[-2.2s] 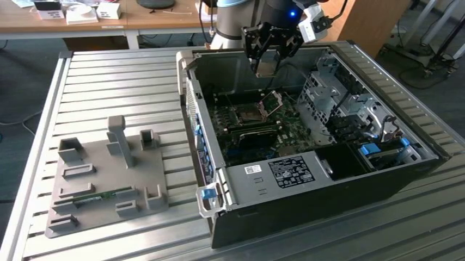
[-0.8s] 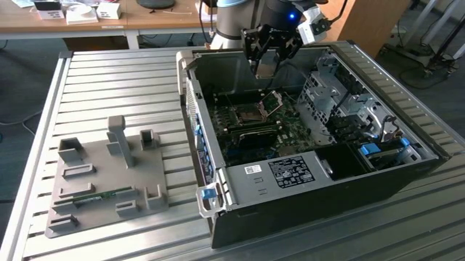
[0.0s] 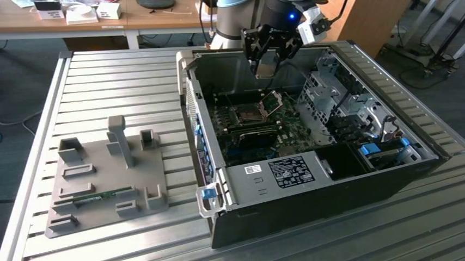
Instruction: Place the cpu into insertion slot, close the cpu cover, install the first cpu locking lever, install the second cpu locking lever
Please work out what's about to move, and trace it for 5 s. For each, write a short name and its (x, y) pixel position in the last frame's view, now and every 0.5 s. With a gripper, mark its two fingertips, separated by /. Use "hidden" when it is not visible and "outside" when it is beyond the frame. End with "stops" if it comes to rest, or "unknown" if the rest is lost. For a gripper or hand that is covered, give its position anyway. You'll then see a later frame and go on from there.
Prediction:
square silver CPU: (265, 70) (265, 71) (265, 71) (265, 71) (265, 73) (264, 74) (264, 76) (263, 78) (262, 80) (261, 82) (260, 84)
gripper: (272, 72)/(255, 73) (272, 72)/(255, 73) (272, 72)/(255, 74) (272, 73)/(255, 74) (272, 74)/(255, 75) (271, 75)/(254, 76) (270, 77)/(254, 79) (269, 80)/(253, 81) (268, 83)/(251, 84) stops

